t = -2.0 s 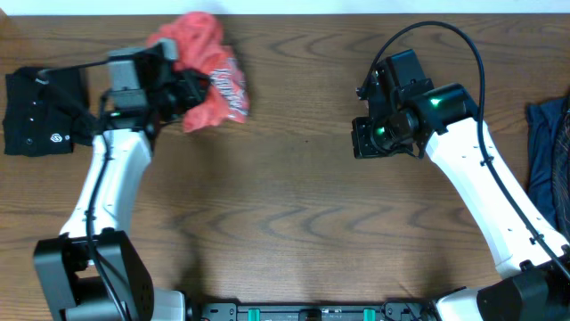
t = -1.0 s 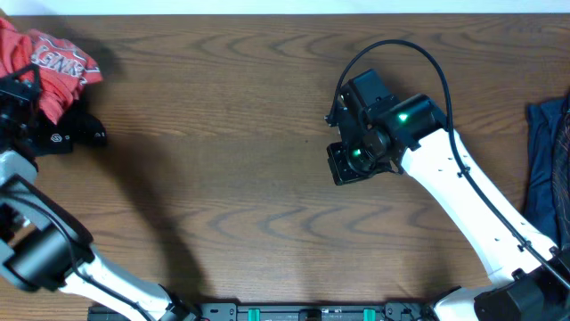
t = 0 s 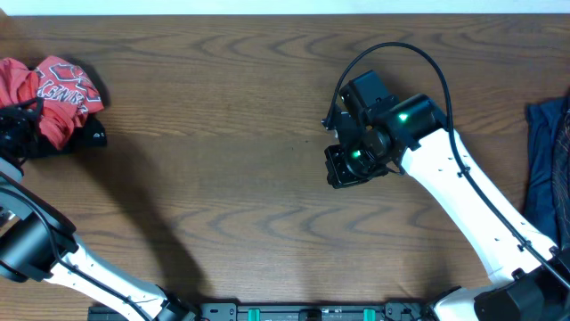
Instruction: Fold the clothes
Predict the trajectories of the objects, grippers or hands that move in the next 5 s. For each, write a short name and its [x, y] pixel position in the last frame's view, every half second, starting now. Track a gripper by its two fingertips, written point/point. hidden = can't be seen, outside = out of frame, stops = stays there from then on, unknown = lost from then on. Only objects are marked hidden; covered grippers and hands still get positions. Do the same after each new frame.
red printed T-shirt: [47, 100] [50, 105] [52, 111] stops
robot's left gripper: [40, 106]/[38, 99] [44, 120]/[34, 89] [37, 171]/[19, 134] [20, 185]/[7, 145] [36, 113]/[36, 101] [60, 104]/[63, 92] [27, 130]/[28, 117] [13, 152]/[14, 140] [22, 143]/[24, 129] [44, 118]/[47, 99] [45, 115]/[50, 95]
robot's right gripper: [329, 180]/[329, 180] [325, 186]/[336, 183] [324, 186]/[335, 183] [322, 184]/[333, 181] [327, 185]/[331, 184] [329, 190]/[333, 188] stops

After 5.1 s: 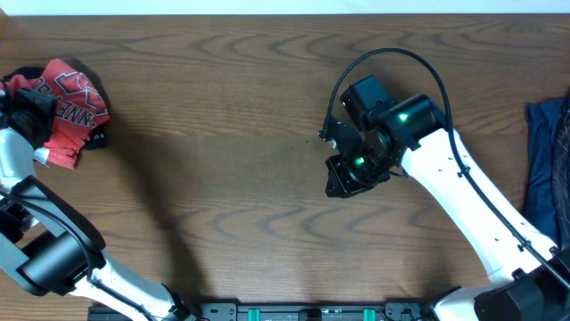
red printed T-shirt: [52, 113] [52, 113] [52, 113] [52, 113] [52, 113] [52, 113] [52, 113] [49, 118] [44, 125] [39, 133] [39, 131]
folded black garment: [51, 111] [51, 111] [51, 111] [51, 111] [51, 111] [51, 111] [51, 111] [49, 114] [45, 118] [41, 122] [41, 122]
robot's left gripper: [45, 118]/[50, 98] [34, 127]/[41, 108] [36, 116]/[44, 92] [43, 108]/[48, 90] [44, 119]/[46, 112] [31, 132]/[31, 132] [32, 125]/[32, 124] [23, 82]/[23, 81] [54, 112]/[54, 109] [29, 141]/[28, 139] [40, 118]/[29, 92]
robot's right gripper: [328, 193]/[331, 192] [326, 194]/[329, 193] [325, 195]/[328, 194] [323, 192]/[326, 191] [322, 192]/[325, 191] [321, 192]/[323, 192] [318, 189]/[321, 188] [320, 192]/[320, 192] [315, 202]/[315, 202] [311, 203]/[311, 203] [309, 200]/[310, 200]

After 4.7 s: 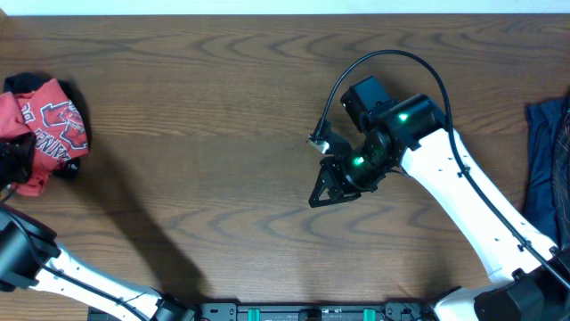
robot's left gripper: [30, 134]/[29, 132] [51, 102]/[42, 78] [31, 61]/[23, 39] [36, 80]/[30, 58] [45, 75]/[44, 55] [47, 85]/[58, 68] [88, 99]/[114, 96] [198, 152]/[214, 162] [123, 186]/[153, 181] [79, 198]/[126, 175] [90, 205]/[149, 177]
robot's right gripper: [311, 203]/[311, 203] [308, 199]/[310, 198] [309, 195]/[314, 193] [313, 198]/[318, 196] [317, 172]/[340, 163] [333, 120]/[366, 104] [346, 99]/[394, 79] [350, 105]/[399, 85] stops

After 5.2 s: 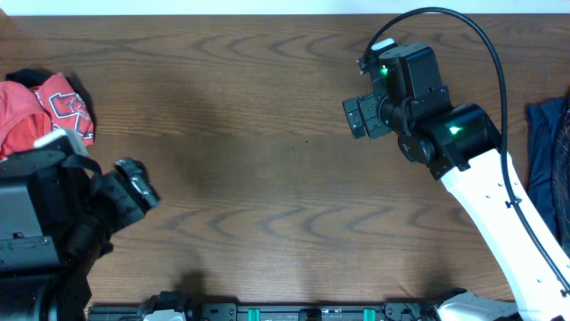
robot's left gripper: [94, 189]/[141, 165] [102, 151]/[103, 150] [64, 223]/[118, 192] [88, 205]/[134, 179] [100, 200]/[143, 178] [129, 196]/[169, 177] [140, 193]/[180, 178] [157, 183]/[205, 185] stops
robot's right gripper: [351, 106]/[400, 85] [351, 105]/[400, 85] [351, 105]/[400, 85] [351, 105]/[400, 85] [351, 105]/[400, 85] [351, 105]/[400, 85] [351, 105]/[400, 85] [351, 105]/[400, 85] [351, 105]/[400, 85] [352, 105]/[401, 84] [360, 91]/[414, 76]

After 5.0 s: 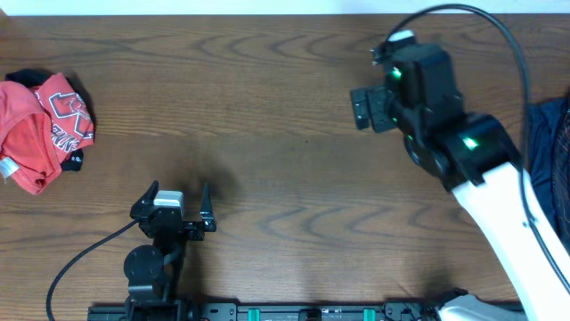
robot's right gripper: [360, 91]/[414, 76] [425, 127]/[485, 125] [407, 177]/[458, 168] [403, 186]/[450, 176] [396, 190]/[440, 181] stops

